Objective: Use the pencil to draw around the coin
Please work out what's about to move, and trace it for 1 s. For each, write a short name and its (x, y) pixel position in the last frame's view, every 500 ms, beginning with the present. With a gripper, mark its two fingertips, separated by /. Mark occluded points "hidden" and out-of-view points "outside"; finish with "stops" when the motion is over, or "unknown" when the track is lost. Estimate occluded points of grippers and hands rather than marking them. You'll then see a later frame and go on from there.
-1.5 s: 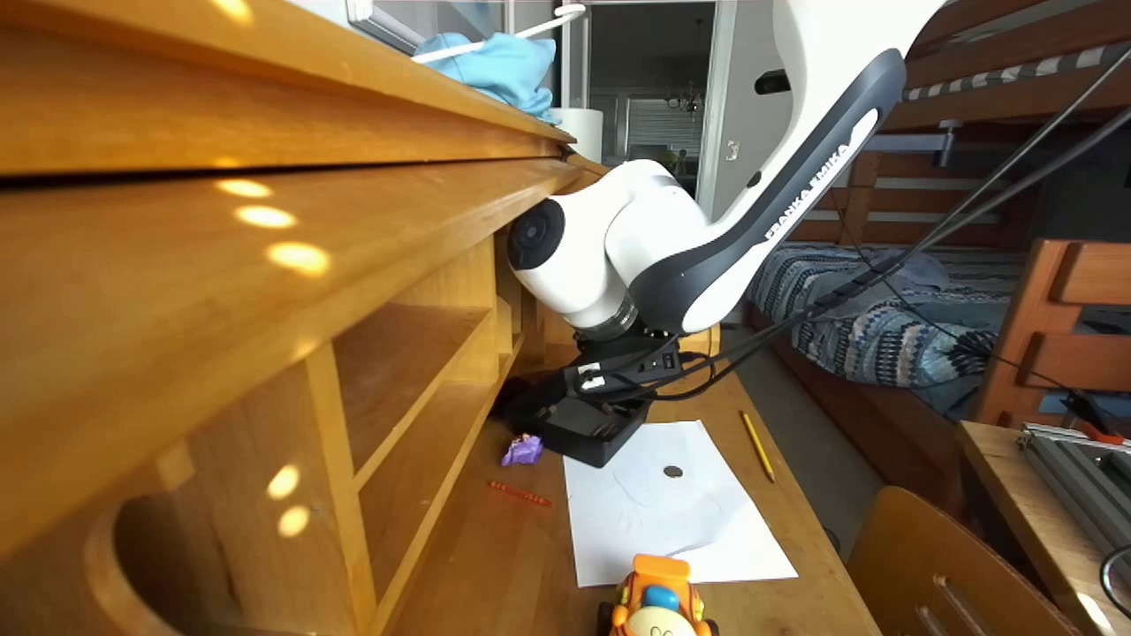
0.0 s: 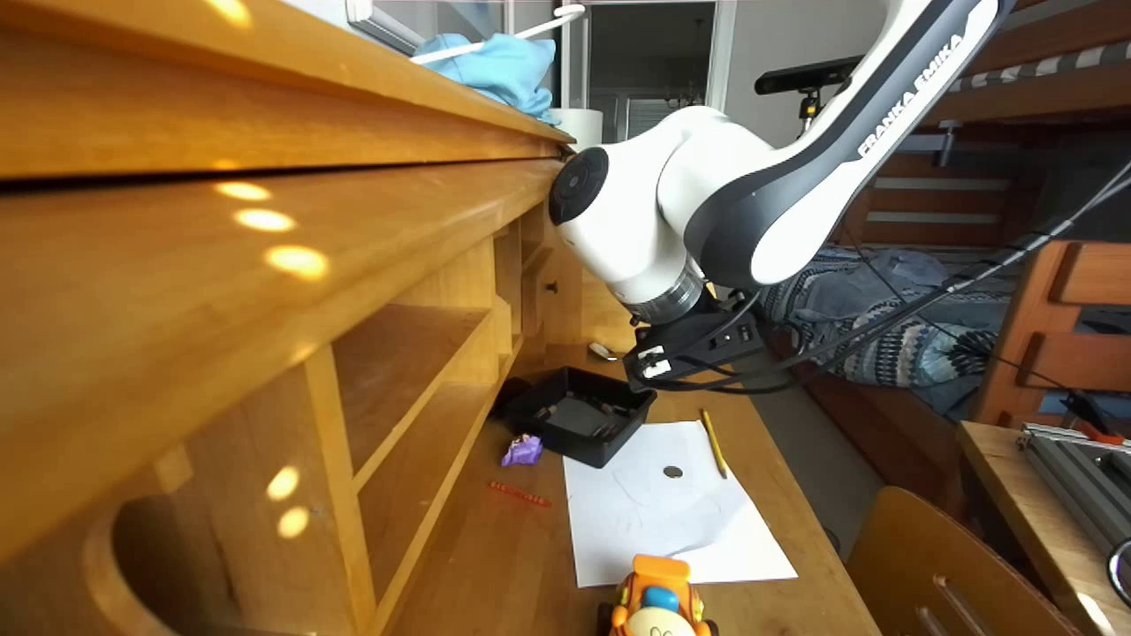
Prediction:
gripper: (747, 340)/(685, 361) (721, 336)/(652, 342) (714, 349)/(641, 339)

